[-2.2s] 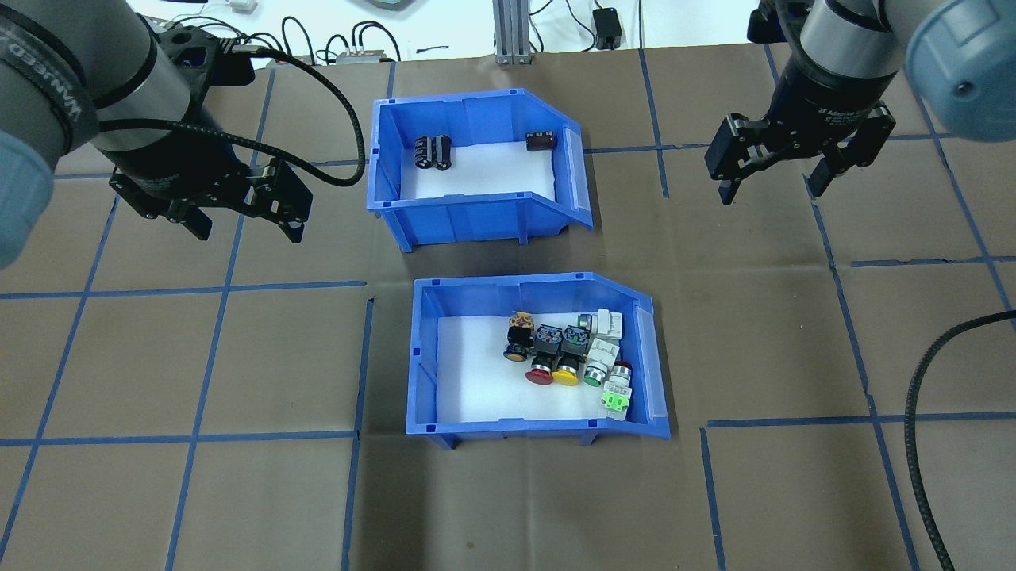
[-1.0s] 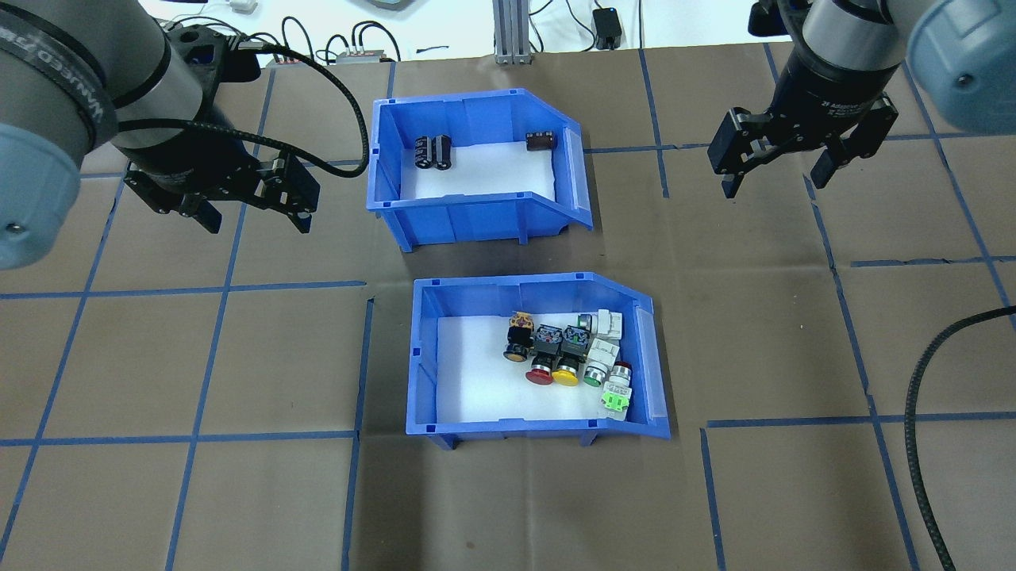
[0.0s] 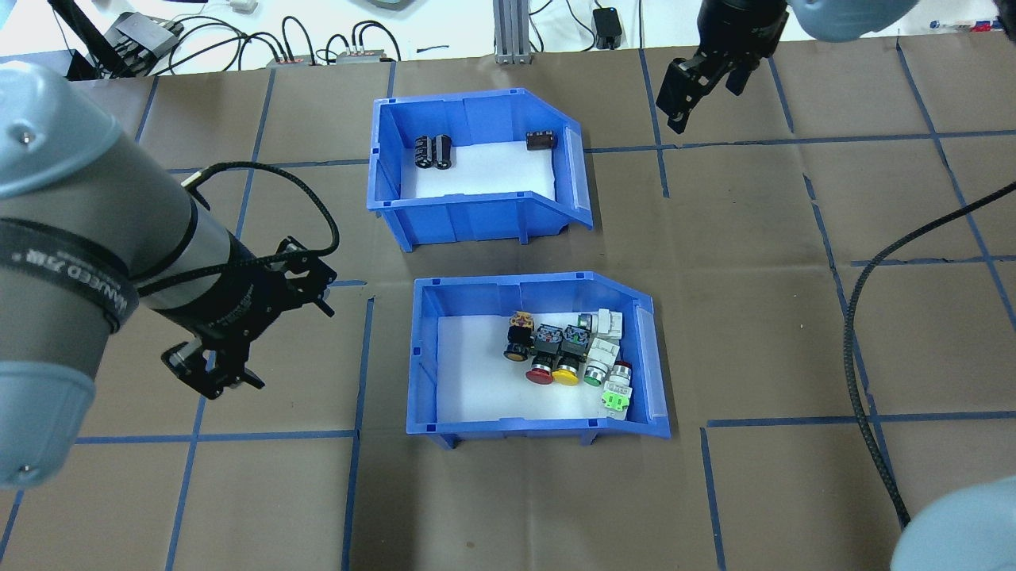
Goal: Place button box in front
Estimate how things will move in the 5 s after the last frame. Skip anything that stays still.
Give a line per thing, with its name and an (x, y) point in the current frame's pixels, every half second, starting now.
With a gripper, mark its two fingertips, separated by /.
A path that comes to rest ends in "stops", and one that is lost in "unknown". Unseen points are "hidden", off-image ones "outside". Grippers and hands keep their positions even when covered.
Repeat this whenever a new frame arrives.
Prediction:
blue bin with push buttons: (535, 358) (535, 358) (535, 358) (535, 358) (535, 358) (535, 358) (535, 358) (535, 358) (536, 357) (522, 342) (449, 298)
blue bin with black capacitors: (478, 168) (478, 168) (478, 168) (478, 168) (478, 168) (478, 168) (478, 168) (505, 140) (568, 105) (674, 78) (770, 97)
robot's left gripper: (258, 376)/(323, 313) (345, 463)/(378, 381) (440, 455)/(455, 376) (475, 454)/(482, 379) (478, 476)/(485, 402) (494, 477)/(497, 404) (512, 472)/(513, 416) (514, 462)/(515, 431) (518, 441)/(518, 441) (508, 418)/(508, 418) (416, 364)/(416, 364)
robot's right gripper: (675, 127)/(730, 91) (579, 153)/(607, 102) (504, 196)/(513, 142) (461, 212)/(464, 158) (449, 231)/(452, 179) (449, 229)/(449, 203) (453, 204)/(454, 202) (469, 186)/(469, 185) (543, 136)/(543, 136) (651, 112)/(651, 111) (775, 129)/(775, 128)

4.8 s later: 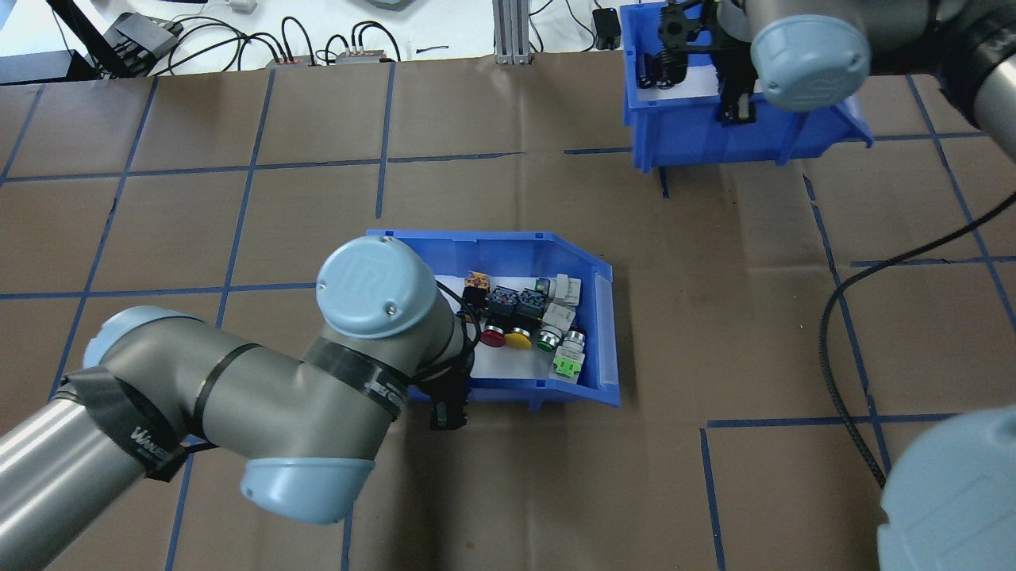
blue bin with push buttons: (487, 317) (393, 270) (373, 198) (444, 151) (505, 136) (535, 142) (536, 150) (530, 160) stops
blue bin with black capacitors: (741, 82) (811, 118) (847, 171) (854, 192) (854, 192) (854, 194) (854, 194) (854, 194) (852, 199) (835, 242) (771, 275)
robot's left gripper: (463, 388)/(463, 388) (360, 335)/(360, 335) (345, 257)/(345, 257) (422, 204)/(422, 203) (491, 186)/(491, 185) (521, 193)/(522, 192) (523, 203)/(523, 199) (517, 221)/(515, 186) (512, 216)/(510, 168) (453, 210)/(471, 156) (331, 208)/(386, 164)
robot's right gripper: (726, 118)/(725, 117) (819, 157)/(819, 156) (863, 224)/(862, 223) (875, 246)/(875, 245) (876, 247)/(876, 246) (876, 249)/(876, 247) (876, 248)/(876, 247) (876, 249)/(875, 247) (875, 249)/(875, 248) (858, 300)/(857, 298) (785, 336)/(785, 334)

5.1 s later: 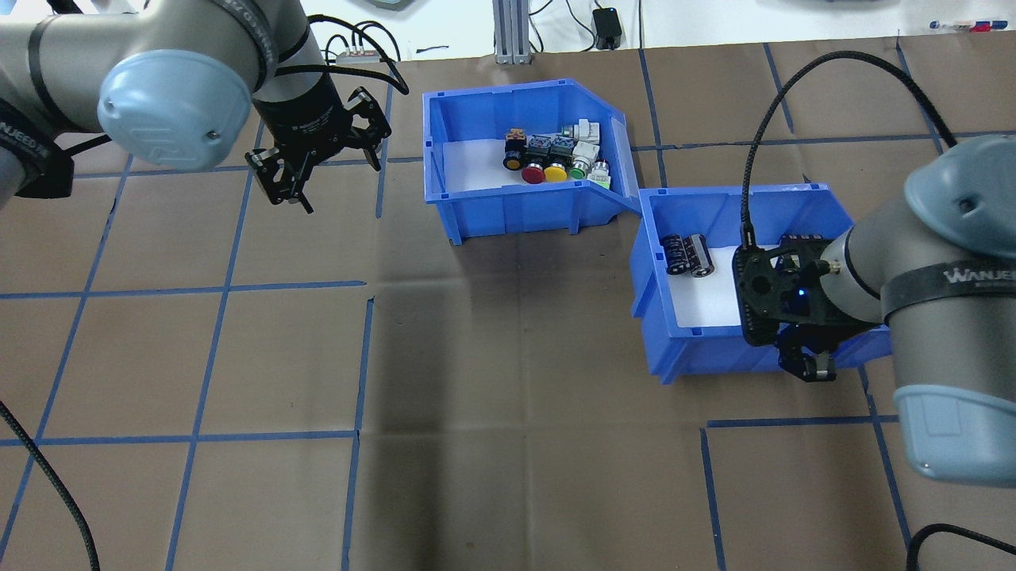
blue bin with black capacitors: (760, 281) (705, 317) (659, 331) (612, 337) (580, 345) (576, 349) stops
robot's left gripper: (314, 205)/(375, 166) (266, 201)/(344, 193) (237, 224)/(315, 232) (225, 229)/(305, 237) (228, 231)/(307, 239) (228, 235)/(308, 244) (232, 236)/(310, 244) (232, 236)/(310, 244) (230, 246)/(309, 255) stops
robot's right gripper: (771, 341)/(771, 340) (704, 382)/(704, 380) (652, 397)/(652, 395) (595, 406)/(594, 404) (558, 416)/(557, 413) (556, 437)/(555, 399) (554, 456)/(557, 383) (567, 443)/(572, 368) (622, 370)/(641, 297) (699, 249)/(754, 198) (707, 175)/(784, 159)

